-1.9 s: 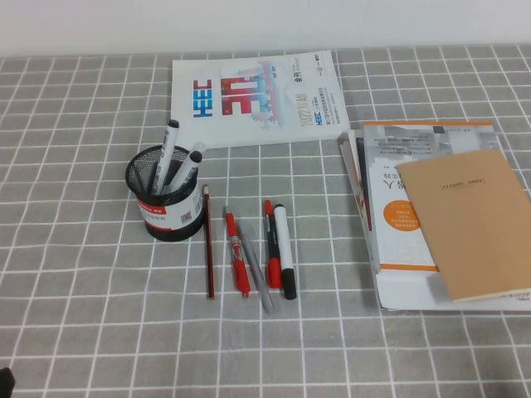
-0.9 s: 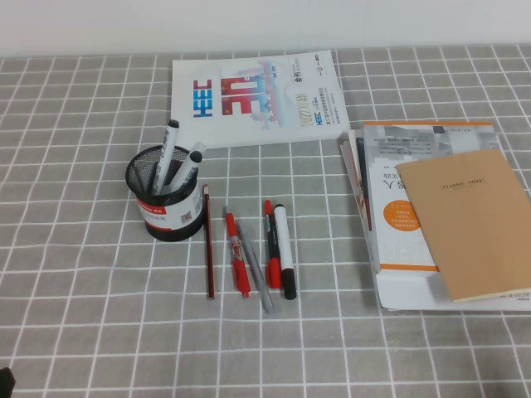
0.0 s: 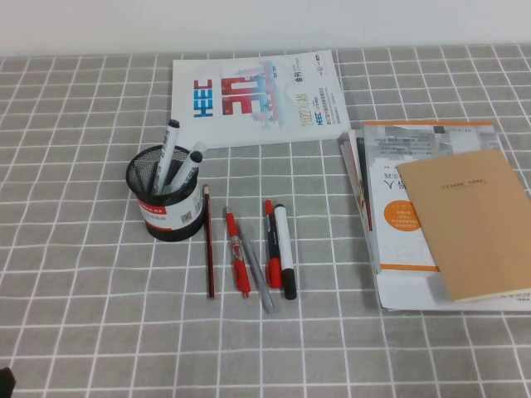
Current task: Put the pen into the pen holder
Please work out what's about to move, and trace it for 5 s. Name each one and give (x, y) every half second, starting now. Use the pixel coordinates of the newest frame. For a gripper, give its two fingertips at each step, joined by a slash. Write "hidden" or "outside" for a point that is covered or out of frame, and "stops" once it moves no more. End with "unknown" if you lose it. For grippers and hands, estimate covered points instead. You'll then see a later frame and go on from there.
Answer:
robot's right gripper: outside (529, 297)/(529, 297) (489, 282)/(489, 282) (375, 252)/(375, 252) (295, 229)/(301, 228) (282, 247)/(304, 238) (273, 247)/(293, 239) (272, 249)/(292, 243) (275, 232)/(296, 225) (277, 236)/(297, 229) (282, 235)/(300, 229)

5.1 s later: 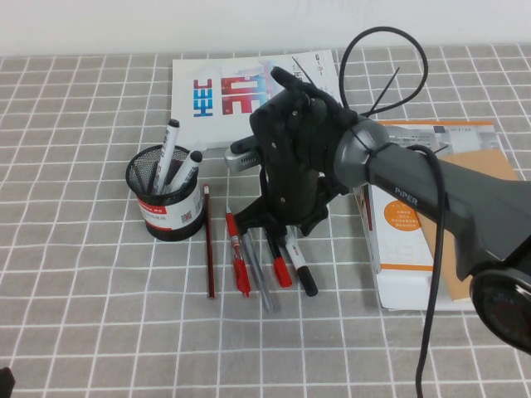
white marker with black cap: (294, 250) (298, 249) (284, 206) (229, 122) (151, 75) (154, 136) (157, 167) stops
robot's right gripper: (284, 237)/(302, 230) (288, 239)/(299, 234) (286, 197)/(295, 193) (231, 118)/(241, 115) (142, 66)/(152, 60) (145, 119)/(165, 111) (134, 74)/(141, 69) (211, 93)/(211, 93) (512, 233)/(512, 233) outside outside

